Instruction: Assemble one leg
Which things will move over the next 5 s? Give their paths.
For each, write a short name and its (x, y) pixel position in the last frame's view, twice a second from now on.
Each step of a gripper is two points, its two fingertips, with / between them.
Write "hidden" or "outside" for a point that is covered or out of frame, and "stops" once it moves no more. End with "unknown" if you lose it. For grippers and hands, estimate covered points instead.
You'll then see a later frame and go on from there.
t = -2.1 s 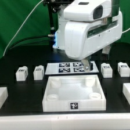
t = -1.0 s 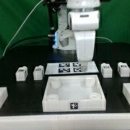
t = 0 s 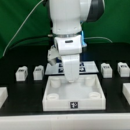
white square tabletop: (74, 93) (76, 93) (84, 96) (93, 100) (100, 102) stops
robot gripper: (72, 80)/(72, 77) (72, 79)/(71, 77) (78, 82)/(78, 79) (86, 84)/(85, 81) (93, 87)/(92, 83) (94, 90)/(92, 81) (94, 93)/(91, 79) (95, 90)/(93, 75) (103, 71)/(108, 59) (111, 62)/(127, 55) (114, 63)/(129, 59)

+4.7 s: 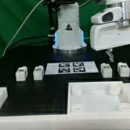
white table leg with tags: (124, 69) (124, 69) (124, 69) (124, 69) (124, 69) (124, 69) (124, 69) (122, 55) (121, 46) (121, 47) (122, 48)
robot gripper: (113, 62)/(129, 57) (114, 63)/(129, 61) (115, 65)/(129, 63) (115, 67)/(129, 66) (117, 71)/(129, 70) (120, 72)/(129, 72) (120, 71)/(129, 70) (118, 59)/(128, 57) (115, 45)/(128, 43) (113, 40)/(129, 38) (113, 40)/(129, 39)

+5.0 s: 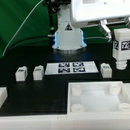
white square tabletop: (101, 103) (101, 103) (101, 103) (101, 103) (100, 103) (99, 102) (99, 102) stops
white table leg with tags: (122, 48) (124, 63) (125, 76) (127, 83) (127, 90) (125, 92) (125, 95) stops
robot gripper: (113, 40)/(129, 39) (114, 55)/(129, 53) (116, 68)/(129, 66) (118, 75)/(129, 72) (118, 80)/(129, 77) (114, 83)/(129, 79) (110, 84)/(129, 80) (109, 83)/(129, 77) (108, 79)/(129, 73) (105, 83)/(129, 75) (105, 83)/(129, 76)

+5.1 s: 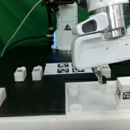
robot gripper: (105, 83)/(129, 76) (106, 77)/(129, 67) (113, 83)/(129, 74) (111, 88)/(129, 78) (114, 89)/(129, 82) (117, 86)/(129, 85) (120, 83)/(129, 87) (119, 83)/(129, 87) (115, 87)/(129, 86) (113, 89)/(129, 85) (121, 90)/(129, 85)

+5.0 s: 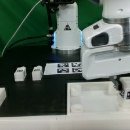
white table leg with tags: (127, 95) (127, 95) (124, 96) (125, 96) (125, 96) (126, 96) (126, 96) (125, 97) stops
robot gripper: (121, 90)/(129, 85) (120, 88)/(129, 90) (116, 87)/(127, 95) (116, 86)/(129, 96) (115, 89)/(129, 91) (116, 91)/(129, 88) (117, 89)/(128, 93) (115, 88)/(127, 96) (113, 89)/(127, 94) (111, 91)/(129, 88) (111, 92)/(129, 87)

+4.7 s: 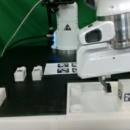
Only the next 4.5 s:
white square tabletop: (100, 103) (100, 103) (100, 103) (100, 103) (100, 103) (100, 103) (100, 103) (100, 102) (100, 102) (97, 99)
white table leg with tags: (125, 97) (124, 97) (124, 97) (125, 97) (125, 97) (125, 97) (126, 97) (127, 96) (126, 97) (122, 97)
robot gripper: (110, 92)/(129, 86) (112, 91)/(129, 88) (116, 89)/(129, 91) (121, 86)/(128, 95) (120, 86)/(128, 97) (115, 87)/(129, 94) (117, 89)/(129, 87) (121, 87)/(129, 90) (123, 86)/(129, 93) (125, 88)/(125, 96)

